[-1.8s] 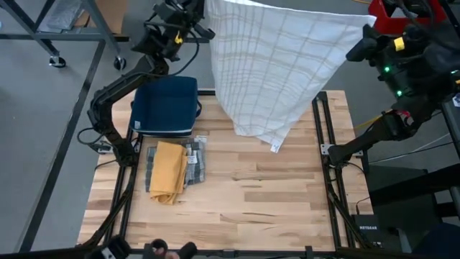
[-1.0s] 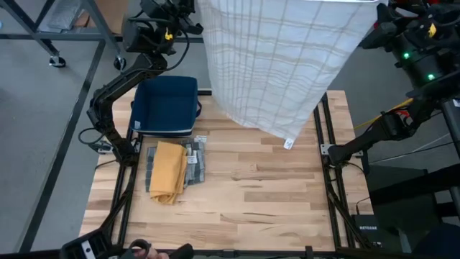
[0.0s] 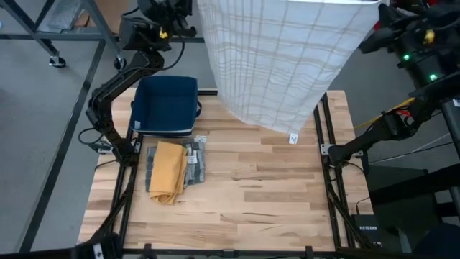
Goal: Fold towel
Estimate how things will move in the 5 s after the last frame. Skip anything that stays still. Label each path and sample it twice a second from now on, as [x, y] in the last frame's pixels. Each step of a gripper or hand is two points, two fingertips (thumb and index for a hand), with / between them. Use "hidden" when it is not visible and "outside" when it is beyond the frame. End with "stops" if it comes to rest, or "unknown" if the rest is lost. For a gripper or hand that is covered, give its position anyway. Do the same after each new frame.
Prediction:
white checked towel: [282, 56] [276, 58] [287, 59] [292, 56] [288, 56] [273, 74] [261, 116] [251, 159] [250, 177] [251, 191] [251, 199]
robot's left gripper: outside outside outside outside outside [205, 24]/[205, 24] [216, 87]/[216, 87] [204, 148]/[204, 148] [194, 182]/[194, 182] [199, 208]/[199, 208] [197, 217]/[197, 217]
robot's right gripper: [387, 2]/[387, 2] [378, 9]/[378, 9] outside outside outside [367, 21]/[368, 21] [327, 70]/[327, 70] [297, 149]/[297, 149] [279, 204]/[279, 203] [263, 248]/[263, 248] outside

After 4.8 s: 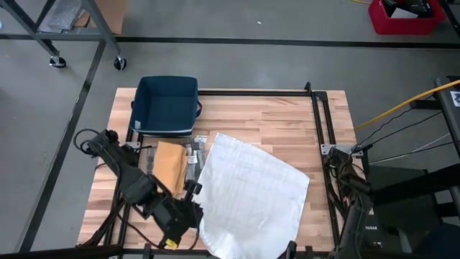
white checked towel: [252, 199] [249, 201] [252, 199] [251, 196] [250, 194] [250, 193] [249, 192] [250, 191] [251, 185] [253, 178] [254, 171]
robot's left gripper: [200, 216]/[200, 216] [194, 214]/[194, 214] [206, 184]/[206, 184] [209, 174]/[209, 174] [209, 174]/[209, 174] [210, 172]/[210, 172] [210, 172]/[210, 172] [218, 154]/[218, 154] [226, 127]/[226, 127] [232, 115]/[232, 115] [229, 105]/[229, 105]
robot's right gripper: outside outside [269, 238]/[269, 238] [262, 228]/[263, 228] [250, 204]/[250, 204] [262, 185]/[262, 185] [282, 168]/[283, 168] [295, 176]/[295, 176] [310, 163]/[310, 163] [305, 154]/[305, 154] [308, 134]/[308, 134]

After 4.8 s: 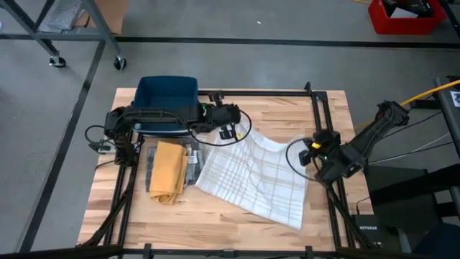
white checked towel: [254, 173] [255, 168] [256, 162] [257, 156] [257, 154] [258, 152] [257, 152] [254, 161] [253, 164] stops
robot's left gripper: [231, 109]/[231, 109] [228, 103]/[228, 103] [227, 100]/[227, 100] [226, 93]/[226, 93] [223, 96]/[223, 96] [227, 87]/[227, 87] [220, 94]/[220, 94] [212, 118]/[212, 118] [204, 138]/[204, 138] [203, 150]/[203, 150] [202, 158]/[202, 158]
robot's right gripper: [304, 140]/[304, 140] [312, 130]/[312, 130] [314, 133]/[314, 133] [314, 128]/[314, 128] [315, 132]/[315, 132] [317, 120]/[317, 120] [316, 128]/[316, 128] [307, 147]/[307, 147] [301, 163]/[301, 163] [300, 179]/[300, 179] [301, 185]/[301, 185]

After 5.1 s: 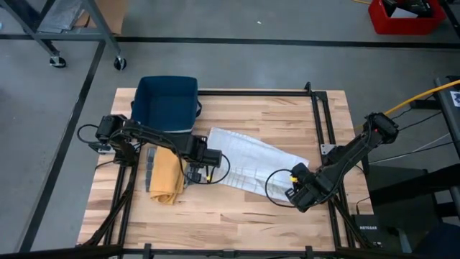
passer-by's hand: outside outside outside [44, 66]/[45, 75] [156, 54]/[153, 62] [256, 53]/[249, 59] [362, 39]/[352, 46] outside outside outside outside
robot's left gripper: [201, 159]/[201, 159] [201, 160]/[200, 165] [200, 166]/[198, 172] [203, 179]/[201, 184] [227, 173]/[227, 174] [230, 151]/[230, 151] [228, 157]/[228, 157] [229, 166]/[229, 166] [229, 168]/[229, 171] [230, 176]/[229, 182] [236, 181]/[235, 185]
robot's right gripper: [301, 185]/[301, 185] [300, 193]/[302, 192] [297, 201]/[303, 196] [294, 188]/[299, 184] [298, 185]/[303, 182] [290, 195]/[290, 195] [286, 206]/[286, 206] [280, 200]/[281, 200] [280, 201]/[281, 200] [277, 192]/[282, 186] [300, 167]/[305, 162]

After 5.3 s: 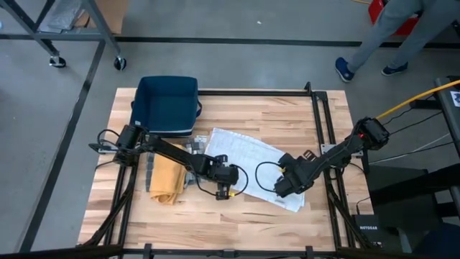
white checked towel: [254, 170] [253, 170] [250, 175] [248, 180] [247, 182] [247, 183] [249, 184] [250, 187] [249, 190] [244, 183] [242, 180]
robot's left gripper: [231, 179]/[231, 180] [225, 166]/[225, 166] [226, 150]/[226, 150] [225, 168]/[225, 168] [221, 173]/[221, 173] [224, 148]/[224, 148] [220, 169]/[220, 169] [218, 175]/[218, 175] [230, 163]/[230, 163] [234, 142]/[234, 142] [239, 144]/[239, 144]
robot's right gripper: [291, 168]/[297, 162] [286, 184]/[292, 179] [257, 202]/[262, 198] [262, 183]/[267, 179] [273, 178]/[278, 173] [273, 182]/[278, 177] [277, 183]/[283, 178] [274, 188]/[280, 184] [268, 210]/[273, 206] [254, 211]/[259, 208] [252, 207]/[256, 203]

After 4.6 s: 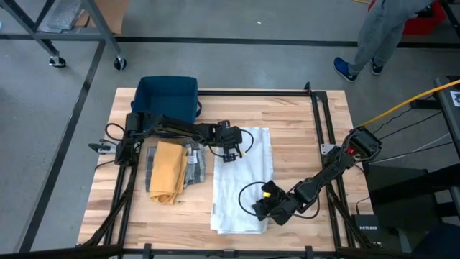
robot's left gripper: [235, 142]/[235, 142] [239, 144]/[239, 144] [222, 157]/[222, 157] [215, 170]/[214, 174] [214, 186]/[209, 195] [217, 204]/[209, 210] [225, 211]/[218, 218] [226, 210]/[219, 216] [225, 212]/[218, 218] stops
robot's right gripper: [252, 207]/[257, 203] [252, 207]/[257, 203] [257, 214]/[260, 208] [261, 220]/[264, 215] [267, 228]/[268, 221] [271, 231]/[269, 222] [272, 230]/[269, 221] [266, 224]/[262, 215] [267, 221]/[262, 214] stops

